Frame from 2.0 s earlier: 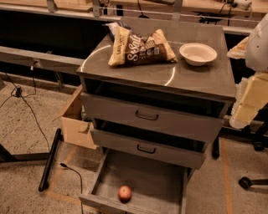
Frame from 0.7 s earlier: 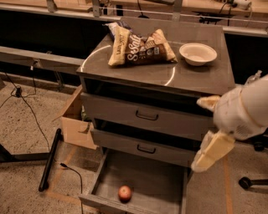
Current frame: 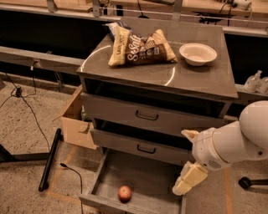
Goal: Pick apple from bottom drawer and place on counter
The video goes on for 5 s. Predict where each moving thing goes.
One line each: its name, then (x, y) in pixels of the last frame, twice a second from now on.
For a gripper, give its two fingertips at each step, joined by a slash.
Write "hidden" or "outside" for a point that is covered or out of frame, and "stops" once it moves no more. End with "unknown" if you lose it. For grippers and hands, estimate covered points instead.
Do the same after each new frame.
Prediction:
white gripper with yellow fingers: (176, 192)/(183, 132) (173, 191)/(182, 133) (164, 203)/(176, 150) (155, 203)/(165, 157) (147, 192)/(160, 155) (145, 194)/(159, 157) (142, 194)/(155, 159) (139, 198)/(149, 166) (137, 202)/(145, 171) (132, 202)/(141, 170) (128, 200)/(138, 170)

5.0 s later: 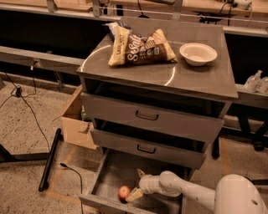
red apple: (125, 194) (125, 194) (125, 194) (125, 193) (124, 193) (125, 190) (125, 188) (134, 183) (144, 182) (161, 180) (166, 181)
white gripper with yellow fingers: (128, 200)/(138, 170) (126, 199)/(137, 169) (123, 199)/(134, 170) (121, 199)/(132, 171) (121, 199)/(130, 174) (120, 196)/(128, 176) (120, 193)/(125, 178) (128, 188)/(135, 174) (139, 187)/(146, 173) (155, 186)/(161, 170) (160, 188)/(164, 171)

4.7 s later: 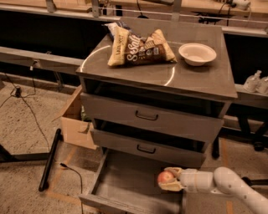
red apple: (166, 179) (165, 182) (170, 182) (179, 174) (189, 153) (199, 132) (200, 121) (197, 111) (191, 90) (194, 72) (196, 61)
white gripper with yellow fingers: (161, 186)/(165, 169) (160, 189)/(164, 172) (165, 189)/(168, 171) (174, 182)/(176, 161) (184, 161)/(186, 139) (193, 140)/(195, 116) (195, 129)/(196, 105) (191, 118)/(193, 95) (184, 97)/(188, 75) (185, 77)/(192, 60) (186, 65)/(194, 50)

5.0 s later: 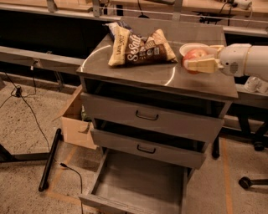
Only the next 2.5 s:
red apple: (196, 61) (192, 64) (189, 66) (186, 69) (183, 68) (180, 67)
white gripper with yellow fingers: (186, 65)/(194, 50) (183, 67)/(191, 53) (179, 69)/(189, 56) (176, 71)/(186, 58) (178, 75)/(196, 54) (181, 78)/(206, 49)

